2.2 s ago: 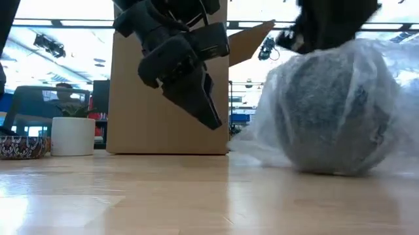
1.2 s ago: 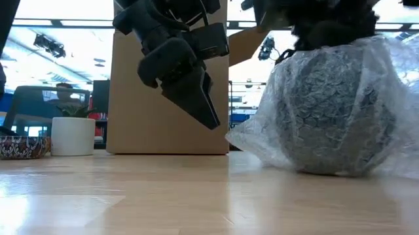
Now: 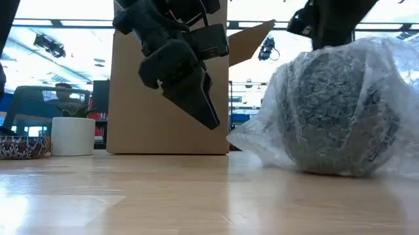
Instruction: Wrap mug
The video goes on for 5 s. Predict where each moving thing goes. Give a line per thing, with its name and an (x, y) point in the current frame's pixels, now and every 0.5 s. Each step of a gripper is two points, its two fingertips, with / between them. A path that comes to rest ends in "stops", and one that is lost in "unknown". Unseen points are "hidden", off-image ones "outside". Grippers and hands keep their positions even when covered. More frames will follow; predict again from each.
bubble-wrapped dark mug: (338, 109) (338, 109) (338, 109) (339, 109) (341, 108) (341, 108) (338, 109) (338, 109) (332, 115) (329, 117) (287, 38)
left gripper: (212, 128)/(218, 125) (212, 128)/(218, 125) (212, 121)/(218, 117) (207, 120)/(212, 116) (206, 118)/(212, 115) (205, 117)/(211, 114) (205, 117)/(211, 114) (205, 117)/(211, 114) (205, 117)/(211, 114) (205, 117)/(211, 114) (199, 121)/(205, 117)
right gripper: (324, 58)/(318, 61) (322, 119)/(317, 119) (313, 65)/(306, 68) (321, 118)/(316, 119) (328, 115)/(322, 116) (330, 86)/(323, 88) outside (350, 44)/(329, 54) (325, 86)/(312, 90) (313, 111)/(305, 112) (285, 25)/(277, 30)

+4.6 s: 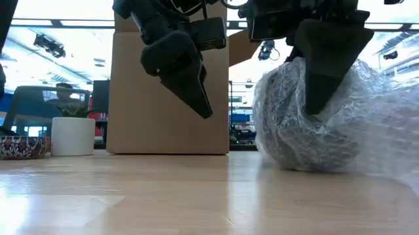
bubble-wrapped dark mug: (329, 117) (276, 18) hidden hidden hidden hidden hidden hidden hidden hidden hidden
left gripper: (206, 117)/(211, 114) (198, 121)/(204, 117) (198, 121)/(204, 117) (204, 119)/(209, 115) (211, 114)/(217, 110) (235, 94)/(243, 89) (290, 21)/(279, 37) (292, 0)/(283, 0) stops
right gripper: (313, 113)/(306, 113) (278, 3)/(270, 10) outside outside outside outside outside outside outside outside outside

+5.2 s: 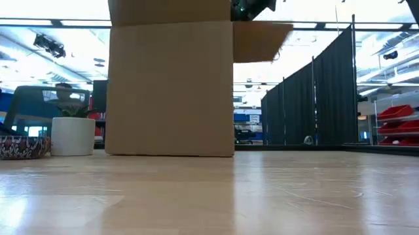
brown cardboard box: (175, 76) (187, 75) (197, 74) (198, 74) (199, 73) (207, 72) (215, 71) (219, 70) (223, 70) stops
right gripper: outside outside outside outside outside outside outside outside outside (401, 0)/(404, 0) (380, 9)/(384, 12)

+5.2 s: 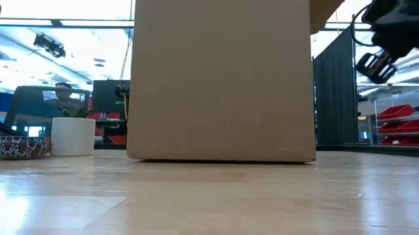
left gripper: outside outside (98, 2)/(96, 3) (92, 7)/(92, 11) (81, 9)/(83, 15) (76, 10)/(75, 14) (80, 12)/(79, 16) stops
right gripper: (366, 15)/(370, 20) (351, 29)/(352, 33) (340, 28)/(337, 33) (343, 32)/(340, 37) (339, 36)/(337, 40) (332, 43)/(331, 46) stops

